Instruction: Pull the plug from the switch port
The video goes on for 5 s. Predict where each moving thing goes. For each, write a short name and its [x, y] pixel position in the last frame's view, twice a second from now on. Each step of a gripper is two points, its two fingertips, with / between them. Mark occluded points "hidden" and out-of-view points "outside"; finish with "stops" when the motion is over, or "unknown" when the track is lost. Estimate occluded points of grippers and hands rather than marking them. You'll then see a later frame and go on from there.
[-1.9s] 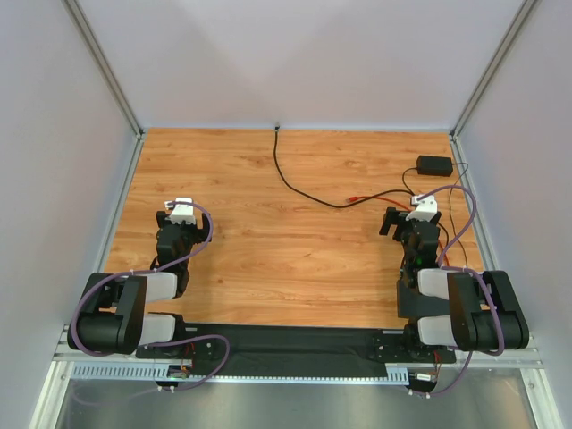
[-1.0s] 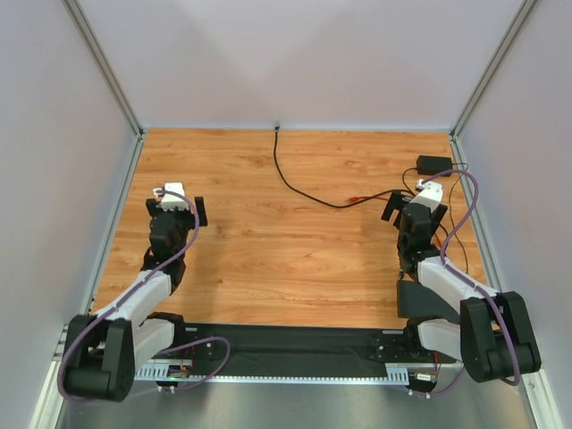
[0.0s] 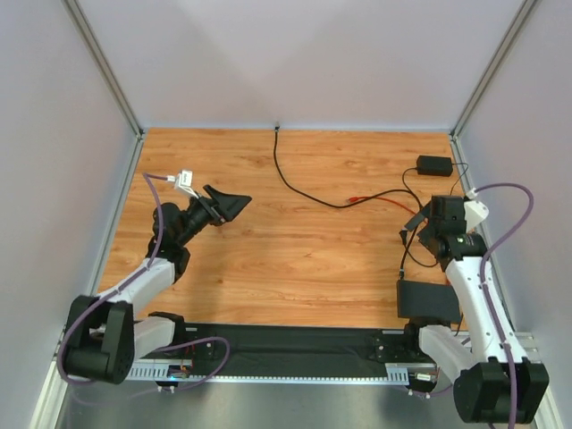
black network switch: [428, 300] [428, 300] [428, 300] [407, 296] [386, 291] [380, 290] [380, 290] [377, 290] [375, 290] [401, 293] [406, 293]
black ethernet cable: [350, 205] [350, 205] [350, 205] [338, 204] [326, 203] [323, 203] [323, 203] [318, 203] [315, 203] [325, 204] [327, 205]
red ethernet cable: [416, 215] [416, 215] [416, 215] [400, 212] [383, 208] [378, 206] [378, 206] [373, 206] [370, 206] [387, 210] [390, 211]
robot's left gripper: [238, 201]/[249, 197] [291, 237]/[302, 237] [296, 250]/[305, 254] [286, 254]/[296, 258] [296, 273]/[305, 274] [325, 281]/[335, 283] [340, 278]/[351, 281] [341, 280]/[351, 284] [344, 284]/[354, 288] [372, 292]/[380, 296] [363, 278]/[374, 285]
robot's right gripper: [417, 227]/[442, 250] [454, 263]/[464, 293] [459, 270]/[466, 298] [444, 274]/[450, 300] [405, 260]/[413, 284] [405, 245]/[427, 267] [400, 249]/[421, 270] [387, 251]/[405, 269] [396, 229]/[416, 245] [393, 237]/[410, 253] [412, 256]/[417, 262]

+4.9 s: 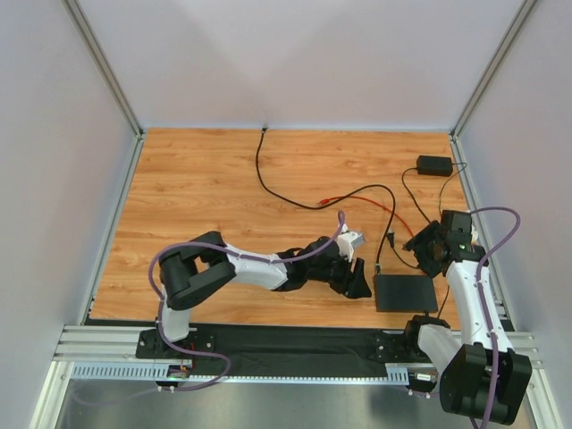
robot's left gripper: [360, 287]/[371, 294] [372, 244]/[382, 248] [362, 263]/[372, 266] [364, 263]/[371, 262] [373, 267]/[379, 265] [371, 269]/[377, 266] [374, 268]/[378, 267] stops
robot's right gripper: [406, 249]/[418, 263] [408, 264]/[413, 270] [391, 252]/[408, 273] [410, 273]/[411, 275] [411, 276]/[413, 278] [409, 280]/[411, 282] stops

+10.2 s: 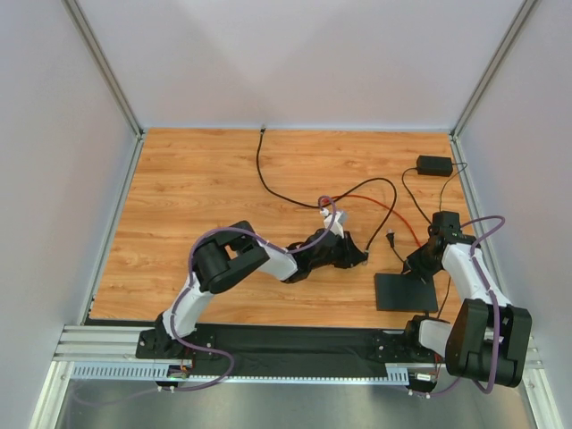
black ethernet cable: [329, 202] [331, 203] [332, 205] [333, 205] [324, 200] [282, 188] [229, 208] [195, 221] [196, 225] [208, 229] [209, 230]
red ethernet cable: [390, 211] [390, 211] [391, 214] [391, 214] [389, 214] [374, 217] [342, 223] [343, 225] stops
robot's left gripper: [363, 255]/[365, 255] [344, 219]/[347, 220] [380, 237]/[395, 250] [380, 243]/[392, 251] [385, 247]/[385, 247] [295, 193]/[295, 193] [204, 230]/[204, 230] [210, 220]/[215, 219] [250, 220]/[265, 219] [315, 271]/[320, 272] [356, 306]/[356, 306]
robot's right gripper: [405, 274]/[406, 275] [404, 271]/[406, 272] [404, 276]/[405, 277] [404, 276]/[405, 277] [404, 276]/[405, 277] [403, 275]/[404, 277] [404, 268]/[405, 270] [404, 265]/[406, 267] [416, 259]/[418, 262] [416, 264]/[418, 267] [415, 265]/[418, 269]

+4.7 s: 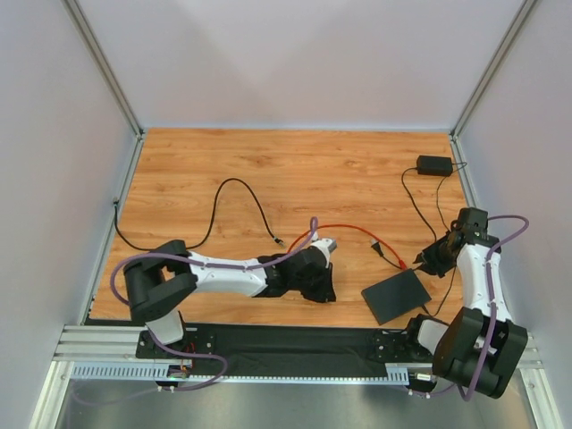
black network switch: [396, 296] [401, 295] [406, 293] [410, 292] [408, 292] stops
red ethernet cable: [343, 226] [350, 226] [356, 226] stops
robot's left gripper: [334, 297]/[335, 297] [371, 300]/[371, 300] [372, 285]/[372, 285] [371, 295]/[371, 295] [381, 304]/[381, 304] [373, 295]/[374, 295] [364, 270]/[374, 275] [400, 246]/[405, 247] [399, 255]/[404, 254] [405, 266]/[411, 264] [408, 263]/[413, 260]
robot's right gripper: [416, 263]/[418, 267] [415, 266]/[418, 270] [417, 267]/[420, 271] [442, 259]/[445, 264] [434, 275]/[436, 280] [430, 274]/[432, 279] [432, 267]/[435, 273] [426, 265]/[428, 269] [432, 265]/[434, 269] [441, 251]/[444, 255] [428, 256]/[432, 261]

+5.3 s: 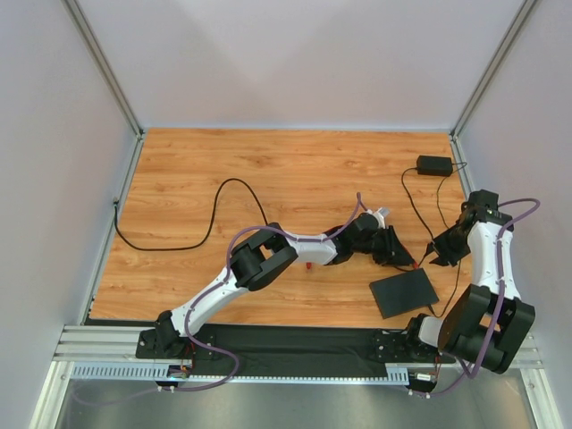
robot's left gripper: [409, 263]/[413, 261] [409, 268]/[418, 265] [412, 268]/[417, 267] [412, 266]/[414, 265] [409, 265]/[415, 264] [408, 266]/[414, 265] [410, 268]/[414, 267] [407, 269]/[412, 267] [406, 269]/[410, 268] [388, 258]/[399, 258] [344, 227]/[354, 227]
robot's right gripper: [428, 256]/[431, 261] [430, 250]/[434, 255] [432, 245]/[436, 250] [432, 244]/[436, 250] [437, 261]/[440, 267] [431, 280]/[433, 285] [424, 280]/[426, 285] [424, 278]/[426, 284] [428, 275]/[431, 281] [420, 265]/[428, 275] [393, 288]/[412, 303]

